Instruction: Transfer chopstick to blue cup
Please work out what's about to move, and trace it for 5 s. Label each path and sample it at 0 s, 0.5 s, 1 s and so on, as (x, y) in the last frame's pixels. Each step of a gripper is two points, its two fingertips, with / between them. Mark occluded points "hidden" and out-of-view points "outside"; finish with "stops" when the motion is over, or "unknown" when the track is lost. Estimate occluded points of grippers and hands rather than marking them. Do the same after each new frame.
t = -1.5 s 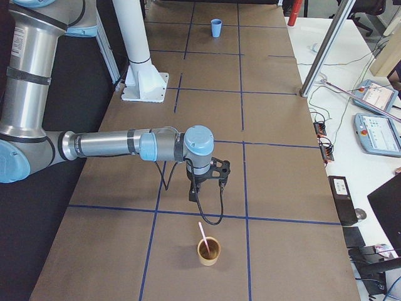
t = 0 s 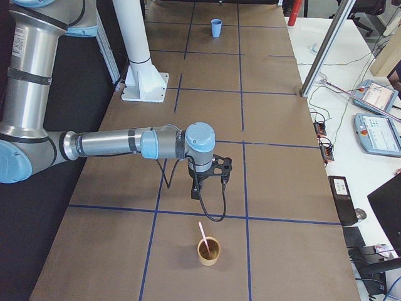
blue cup: (216, 28) (216, 28) (216, 28) (219, 31) (222, 34) (224, 37) (218, 68) (214, 78) (211, 82) stops
robot's left gripper: outside/(219, 4) (216, 8)/(215, 13) (216, 14)/(214, 19) (217, 20)/(216, 22) (221, 24)/(221, 24) (221, 38)/(221, 38) (215, 65)/(215, 66) (214, 72)/(215, 73) (210, 76)/(210, 76) (210, 68)/(210, 73) (212, 53)/(212, 59)
robot's right gripper: (202, 175)/(198, 196) (204, 173)/(201, 193) (205, 172)/(201, 193) (205, 172)/(201, 193) (205, 171)/(201, 192) (206, 169)/(203, 190) (207, 169)/(204, 190) (206, 170)/(203, 191) (206, 170)/(203, 191) (206, 171)/(202, 192) (209, 187)/(201, 209)

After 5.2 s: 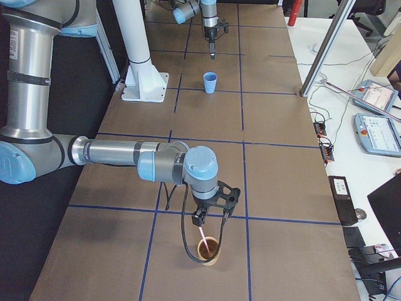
pink chopstick: (204, 239) (204, 239) (204, 239) (205, 239) (207, 239) (209, 238) (207, 236) (203, 225) (202, 197) (207, 152) (212, 107)
robot's right gripper: (213, 201)/(203, 222) (214, 216)/(198, 234) (211, 219)/(195, 236) (209, 221)/(195, 237) (205, 226)/(199, 233) (202, 227)/(200, 229) (196, 223)/(195, 225) (190, 205)/(188, 207) (188, 175)/(186, 177) (203, 128)/(202, 130) (208, 82)/(207, 83)

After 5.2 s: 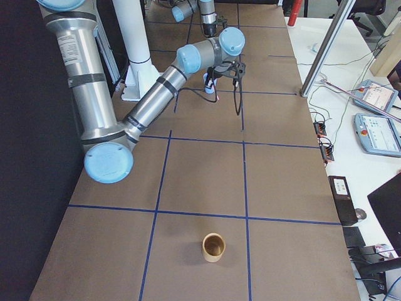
pink chopstick: (214, 88) (213, 84) (212, 80) (211, 75) (208, 80) stops
robot's left gripper: (214, 48)/(215, 54) (224, 39)/(226, 44) (229, 29)/(230, 34) (228, 29)/(229, 33) (228, 28)/(229, 33) (230, 14)/(230, 19) outside outside outside stops
robot's right gripper: (206, 70)/(205, 71) (205, 59)/(205, 60) (209, 59)/(208, 60) (206, 66)/(206, 67) (210, 62)/(207, 72) (228, 83)/(221, 98) (232, 134)/(230, 153) (216, 185)/(219, 207) (210, 198)/(214, 220) (213, 193)/(216, 216) (214, 192)/(217, 214)

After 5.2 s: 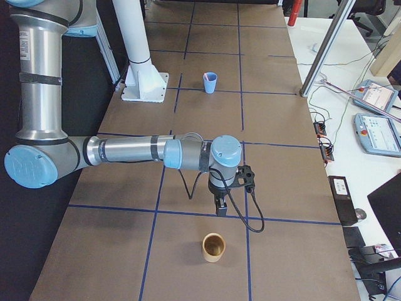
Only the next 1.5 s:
robot's right gripper: (215, 190)/(219, 212) (215, 185)/(218, 207) (213, 182)/(216, 204) (209, 183)/(212, 206)

